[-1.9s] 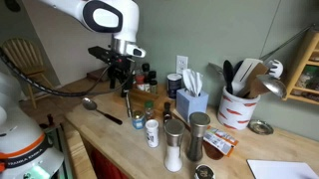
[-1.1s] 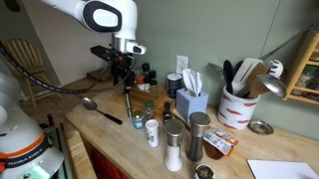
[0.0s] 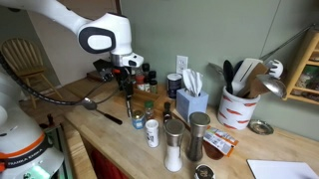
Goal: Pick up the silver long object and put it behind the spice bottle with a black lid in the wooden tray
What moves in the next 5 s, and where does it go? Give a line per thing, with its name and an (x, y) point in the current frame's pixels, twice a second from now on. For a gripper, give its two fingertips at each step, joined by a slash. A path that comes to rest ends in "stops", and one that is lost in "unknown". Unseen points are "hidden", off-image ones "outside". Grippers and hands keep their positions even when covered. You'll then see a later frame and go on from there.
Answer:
long silver cylinder: (128, 104) (128, 104) (128, 103) (126, 99) (129, 85) (133, 71) (138, 57) (146, 56) (155, 62) (157, 69) (157, 75)
gripper: (129, 100)/(122, 91) (129, 100)/(124, 94) (128, 100)/(126, 97) (126, 94)/(124, 91) (122, 73)/(120, 72) (127, 59)/(124, 58) (136, 48)/(133, 47) (145, 49)/(142, 48) (155, 54)/(152, 53) (159, 62)/(157, 61) (158, 69)/(156, 67)

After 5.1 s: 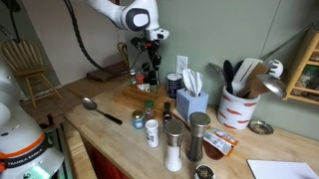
gripper: (157, 70)/(155, 68) (155, 72)/(153, 71) (153, 73)/(151, 71) (155, 72)/(153, 70) (156, 72)/(154, 70) (158, 72)/(156, 70) (159, 72)/(157, 71) (158, 75)/(156, 73) (157, 78)/(154, 75) (158, 78)/(152, 72) (159, 73)/(152, 68)

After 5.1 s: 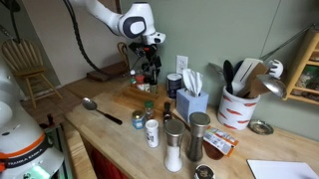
gripper: (159, 72)/(152, 66) (156, 68)/(150, 63) (158, 66)/(154, 64) (155, 68)/(155, 68) (155, 69)/(155, 69) (155, 69)/(155, 69) (155, 70)/(155, 70) (153, 71)/(153, 71) (152, 71)/(152, 71) (152, 65)/(151, 65) (146, 65)/(144, 64)

